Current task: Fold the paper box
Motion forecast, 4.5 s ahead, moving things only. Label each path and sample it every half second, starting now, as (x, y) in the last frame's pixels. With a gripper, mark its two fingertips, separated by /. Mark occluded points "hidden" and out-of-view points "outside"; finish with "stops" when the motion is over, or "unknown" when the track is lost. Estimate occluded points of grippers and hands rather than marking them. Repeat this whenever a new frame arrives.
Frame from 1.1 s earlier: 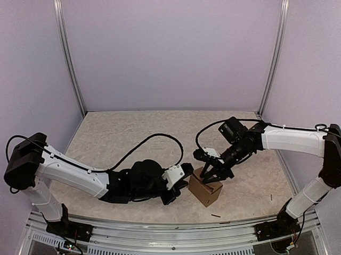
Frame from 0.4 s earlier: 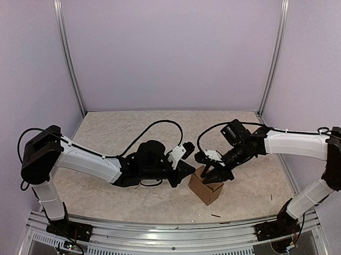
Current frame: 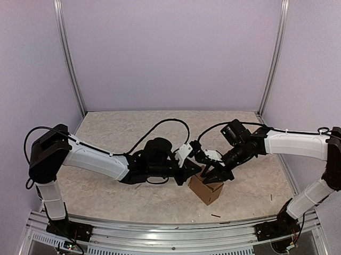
brown cardboard box: (206, 186) (207, 185) (209, 183) (209, 182) (209, 181) (209, 180) (209, 178) (208, 177) stops
robot's left gripper: (200, 169)/(201, 170) (201, 170)/(202, 170) (202, 170)/(202, 170) (202, 169)/(202, 170) (204, 169)/(204, 169) (203, 166)/(203, 166) (203, 167)/(203, 167) (203, 166)/(203, 167) (191, 104)/(210, 118) (130, 113)/(150, 118)
robot's right gripper: (204, 182)/(203, 176) (209, 182)/(207, 175) (216, 184)/(215, 178) (219, 185)/(217, 180) (224, 176)/(222, 169) (226, 184)/(225, 178) (223, 179)/(223, 177) (233, 183)/(233, 181) (233, 138)/(243, 120) (246, 111)/(264, 101)

